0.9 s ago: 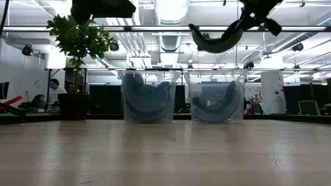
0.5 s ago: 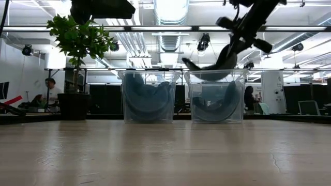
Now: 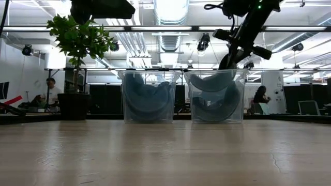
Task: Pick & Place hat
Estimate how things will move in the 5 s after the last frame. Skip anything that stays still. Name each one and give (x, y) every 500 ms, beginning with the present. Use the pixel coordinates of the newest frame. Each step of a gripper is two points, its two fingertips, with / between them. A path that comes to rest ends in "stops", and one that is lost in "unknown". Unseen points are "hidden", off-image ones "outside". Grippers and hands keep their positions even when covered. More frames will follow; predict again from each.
dark curved visor hat: (214, 77) (215, 85) (215, 91) (216, 97) (216, 100) stops
robot's left gripper: (130, 15)/(134, 11) (130, 15)/(134, 11) (130, 15)/(134, 11) (131, 15)/(134, 11) (130, 15)/(134, 11) (130, 15)/(134, 11) (130, 15)/(134, 11) outside (150, 16)/(152, 10) (104, 8)/(102, 1) (85, 15)/(82, 9)
robot's right gripper: (227, 68)/(228, 68) (225, 66)/(229, 68) (239, 59)/(244, 61) (229, 49)/(231, 50) (231, 80)/(231, 80) (223, 72)/(223, 72) (240, 14)/(240, 14) outside (271, 5)/(271, 5) outside (272, 0)/(272, 0)

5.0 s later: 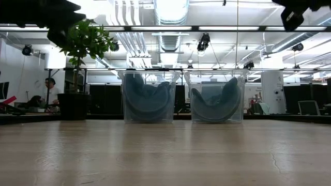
robot's left gripper: (85, 15)/(82, 9) (79, 24)/(76, 18) (80, 37)/(77, 32) (81, 47)/(78, 43) stops
robot's right gripper: (272, 0)/(272, 0) (267, 24)/(267, 24) (270, 29)/(270, 29) (266, 46)/(266, 46) stops

